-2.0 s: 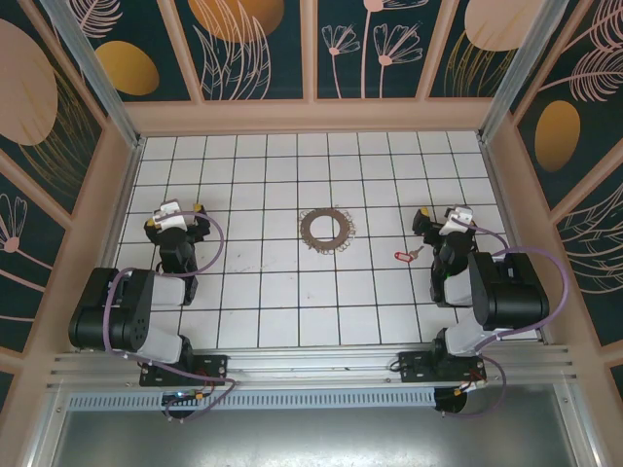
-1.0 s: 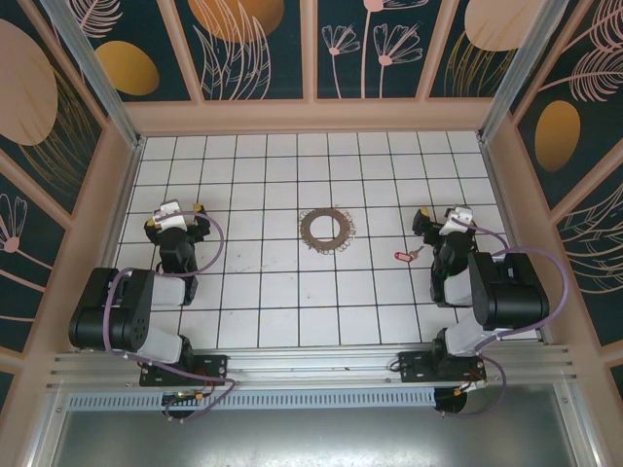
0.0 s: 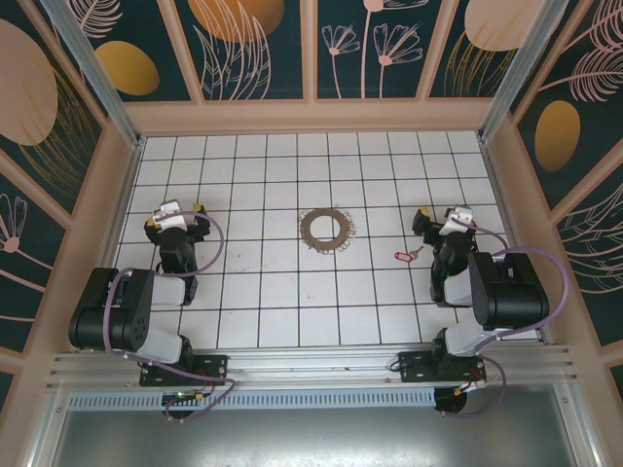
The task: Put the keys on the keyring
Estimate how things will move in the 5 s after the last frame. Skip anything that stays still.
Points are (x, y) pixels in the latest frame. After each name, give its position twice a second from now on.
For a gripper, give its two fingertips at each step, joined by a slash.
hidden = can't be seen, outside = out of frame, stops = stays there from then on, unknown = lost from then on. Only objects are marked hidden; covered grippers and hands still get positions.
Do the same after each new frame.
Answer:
robot's left gripper: (159, 216)/(193, 207) (160, 216)/(194, 206) (156, 207)/(192, 197) (192, 185)/(225, 180) (263, 212)/(293, 216) (271, 216)/(300, 216) (268, 216)/(298, 216) (267, 217)/(297, 217) (267, 216)/(296, 216) stops
robot's right gripper: (427, 209)/(460, 216) (427, 209)/(460, 216) (424, 204)/(459, 210) (414, 186)/(447, 198) (380, 206)/(411, 211) (360, 200)/(379, 199) (342, 194)/(354, 193) (335, 200)/(343, 199) (336, 206)/(341, 205) (337, 207)/(338, 206) (336, 208)/(336, 208)

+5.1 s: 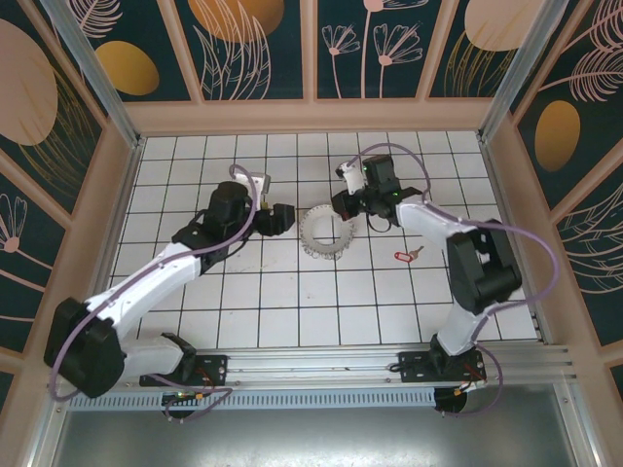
metal ring disc with small keyrings: (326, 230) (317, 238) (323, 244) (331, 243) (316, 241) (309, 252) (310, 271) (312, 291) stops
robot's left gripper: (268, 206)/(292, 209) (277, 203)/(289, 214) (293, 210)/(299, 224) (303, 212)/(307, 225) (311, 214)/(315, 225) (316, 220)/(316, 220) (316, 220)/(316, 220) (309, 208)/(309, 208) (269, 223)/(280, 225) (262, 234)/(281, 234) (257, 241)/(277, 241)
robot's right gripper: (332, 203)/(332, 202) (319, 204)/(319, 204) (321, 213)/(321, 213) (317, 219)/(316, 218) (315, 220)/(315, 219) (316, 218)/(316, 217) (319, 220)/(317, 211) (326, 218)/(327, 203) (313, 255)/(322, 243) (306, 295)/(314, 283) (297, 310)/(302, 300)

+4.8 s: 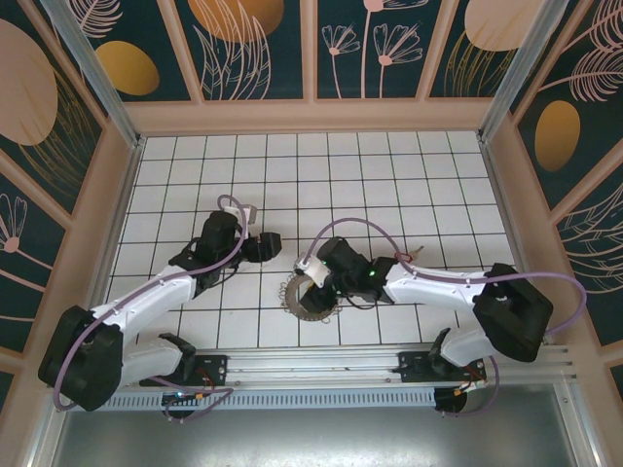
robot's right gripper: (302, 301)/(309, 291) (294, 310)/(297, 303) (293, 318)/(294, 311) (289, 319)/(291, 312) (292, 318)/(293, 312) (289, 314)/(290, 307) (288, 311)/(290, 302) (284, 307)/(286, 297) (283, 306)/(285, 296) stops

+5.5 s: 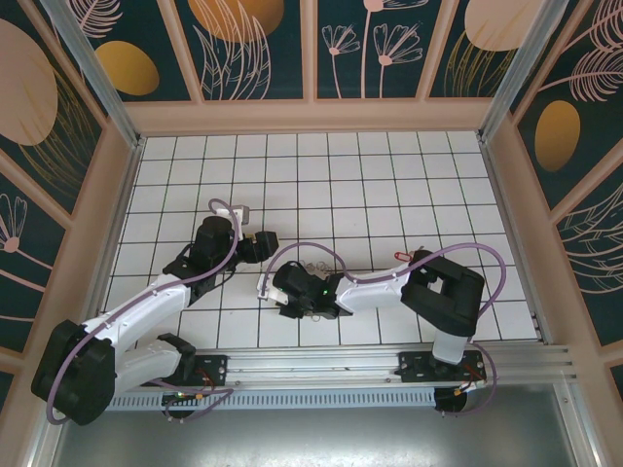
metal ring disc with small keyrings: (308, 289) (302, 278) (303, 267) (314, 257) (321, 249) (315, 253) (317, 251) (319, 249) (316, 251) (312, 254) (306, 260)
robot's left gripper: (254, 237)/(275, 236) (252, 235)/(273, 235) (259, 220)/(271, 227) (284, 226)/(289, 238) (294, 220)/(299, 239) (299, 215)/(304, 233) (307, 216)/(311, 229) (310, 224)/(310, 224) (308, 227)/(308, 227) (307, 230)/(307, 230) (307, 237)/(307, 238)
robot's right gripper: (280, 297)/(281, 294) (285, 285)/(285, 285) (294, 242)/(294, 241) (305, 226)/(305, 225) (313, 220)/(313, 219) (313, 221)/(313, 221) (313, 221)/(313, 221) (314, 221)/(314, 220) (314, 228)/(313, 219) (316, 224)/(318, 214) (314, 240)/(317, 230)

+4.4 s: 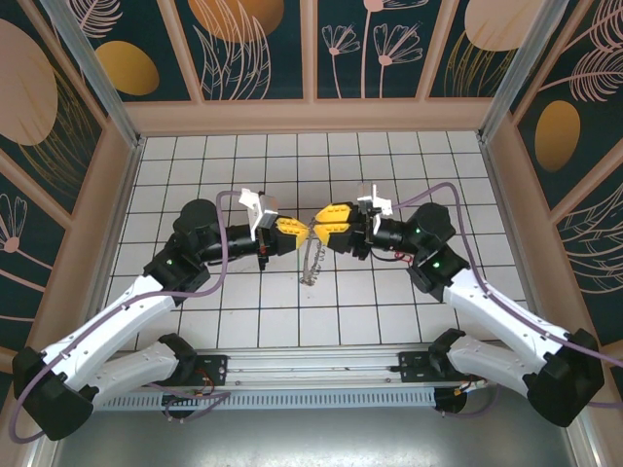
metal ring disc with small keyrings: (313, 252) (306, 260) (309, 262) (309, 267) (307, 271) (310, 266) (314, 263) (312, 264) (314, 262) (318, 259) (314, 255)
robot's left gripper: (308, 231)/(308, 231) (307, 236)/(307, 236) (305, 244)/(305, 244) (306, 244)/(306, 244) (306, 248)/(306, 248) (306, 246)/(307, 249) (300, 240)/(303, 253) (303, 233)/(305, 247) (307, 231)/(308, 245) (314, 232)/(315, 245) (315, 238)/(315, 238)
robot's right gripper: (316, 228)/(318, 217) (314, 237)/(316, 228) (314, 244)/(317, 235) (313, 252)/(315, 242) (310, 254)/(311, 246) (310, 250)/(310, 249) (317, 246)/(317, 245) (321, 240)/(321, 239) stops

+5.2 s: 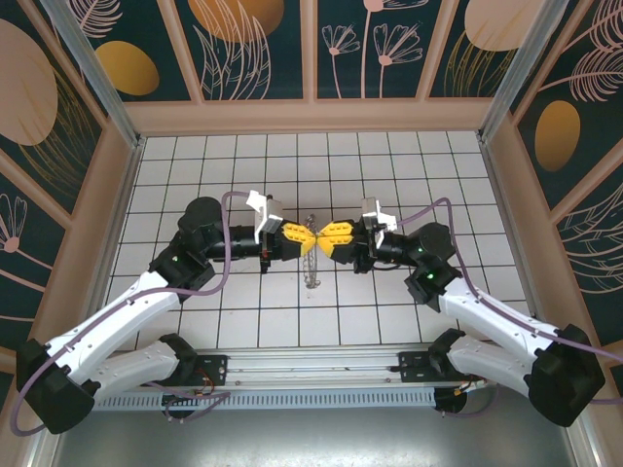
metal ring disc with small keyrings: (311, 252) (316, 263) (311, 258) (308, 264) (310, 264) (312, 264) (313, 264) (311, 265) (308, 264) (310, 260) (310, 257)
robot's left gripper: (315, 239)/(315, 239) (312, 239)/(312, 239) (311, 243)/(311, 243) (311, 244)/(311, 244) (311, 243)/(312, 250) (311, 245)/(312, 251) (311, 243)/(312, 251) (313, 243)/(313, 250) (314, 246)/(314, 246) (313, 241)/(313, 241) (311, 239)/(311, 239)

